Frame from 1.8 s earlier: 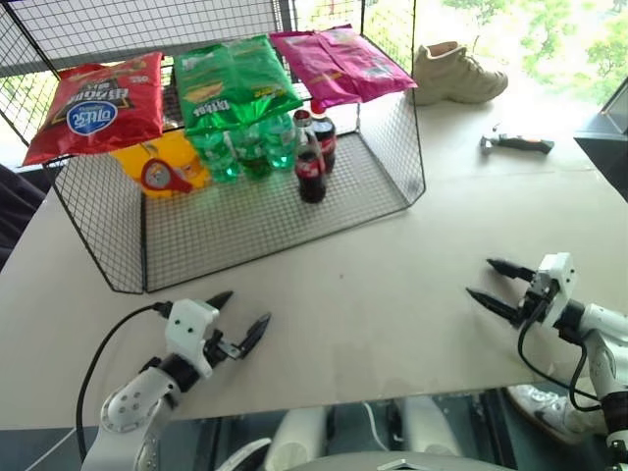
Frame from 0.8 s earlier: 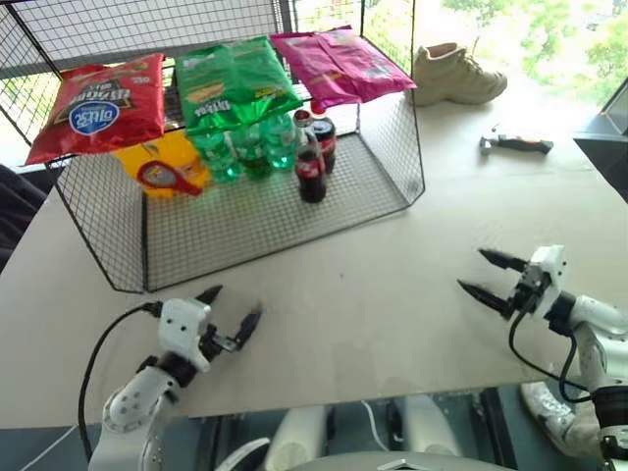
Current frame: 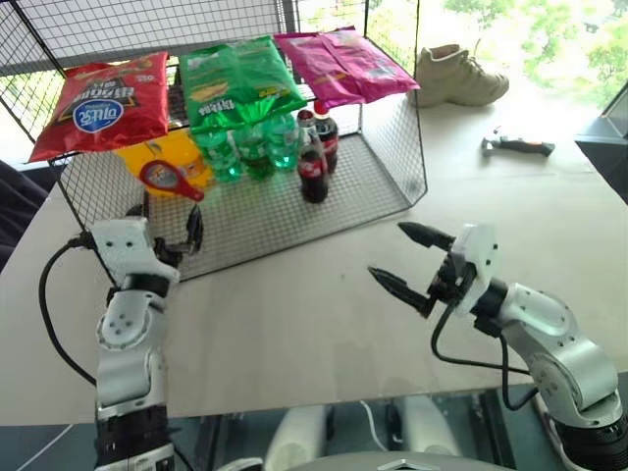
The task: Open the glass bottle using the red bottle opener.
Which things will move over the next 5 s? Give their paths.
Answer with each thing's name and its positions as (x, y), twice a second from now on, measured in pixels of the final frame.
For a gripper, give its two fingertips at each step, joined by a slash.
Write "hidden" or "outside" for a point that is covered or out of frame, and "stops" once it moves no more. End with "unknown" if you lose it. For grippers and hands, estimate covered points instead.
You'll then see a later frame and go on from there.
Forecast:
red bottle opener: (170, 181) (167, 181) (168, 180) (154, 180) (125, 177) (205, 189) (285, 202) (347, 215) (362, 225) (372, 238) (392, 232)
left gripper: (142, 204)/(197, 204) (142, 180)/(204, 178) (157, 175)/(192, 168) (153, 171)/(163, 172) (120, 164)/(129, 164) (211, 177)/(219, 178) (302, 190)/(308, 193) (370, 205)/(375, 208) (387, 217)/(392, 220) (391, 219)/(397, 226) (364, 224)/(374, 240)
right gripper: (368, 267)/(397, 224) (365, 254)/(403, 212) (362, 255)/(400, 210) (361, 257)/(398, 213) (361, 258)/(397, 213) (361, 266)/(389, 225) (361, 273)/(381, 236) (359, 281)/(371, 252) (362, 269)/(369, 254) (365, 270)/(368, 263) (384, 262)/(387, 256)

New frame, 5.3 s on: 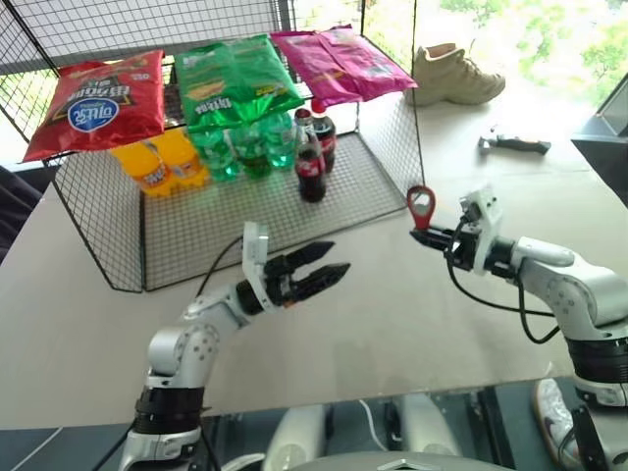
red bottle opener: (422, 210) (446, 148) (415, 168) (413, 175) (417, 173) (439, 164) (438, 164) (437, 163) (423, 170) (386, 187) (371, 193)
glass cola bottle: (309, 161) (309, 161) (309, 161) (312, 160) (322, 166) (351, 226) stops
red metal bottle cap: (302, 116) (302, 116) (302, 116) (305, 114) (317, 122) (352, 185) (353, 188) stops
left gripper: (335, 242)/(350, 264) (268, 160)/(308, 177) (297, 153)/(334, 168) (300, 153)/(338, 165) (310, 162)/(344, 175) (345, 215)/(377, 240) (347, 197)/(383, 233) (350, 185)/(387, 220) (356, 193)/(387, 216) stops
right gripper: (409, 233)/(415, 228) (431, 165)/(441, 163) (405, 179)/(415, 176) (404, 186)/(414, 183) (409, 184)/(419, 182) (429, 175)/(439, 173) (429, 174)/(438, 173) (428, 174)/(438, 172) (417, 180)/(426, 176) (390, 191)/(396, 184) (381, 192)/(384, 184)

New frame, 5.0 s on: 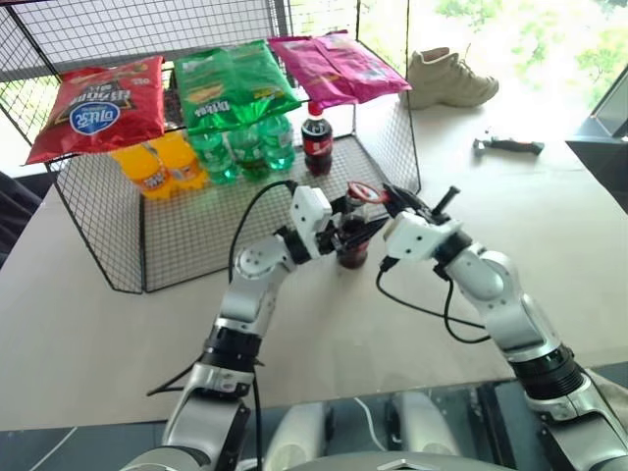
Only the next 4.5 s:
red bottle opener: (371, 193) (365, 193) (365, 191) (369, 185) (382, 172) (393, 162) (404, 156) (411, 169) (423, 208) (433, 238)
red metal bottle cap: (357, 189) (351, 189) (354, 190) (359, 187) (372, 181) hidden hidden (317, 339) (310, 316) (310, 316)
left gripper: (357, 194)/(389, 217) (353, 193)/(384, 216) (356, 193)/(386, 216) (360, 192)/(390, 215) (366, 190)/(396, 216) (365, 191)/(395, 217) (357, 193)/(394, 223) (350, 203)/(386, 238) (336, 223)/(363, 258) (308, 236)/(336, 268)
right gripper: (381, 192)/(384, 184) (372, 191)/(375, 183) (374, 183)/(376, 174) (380, 172)/(381, 164) (394, 153)/(395, 145) (404, 143)/(406, 135) (413, 145)/(417, 135) (416, 167)/(420, 158) (415, 226)/(425, 219) (417, 268)/(439, 254)

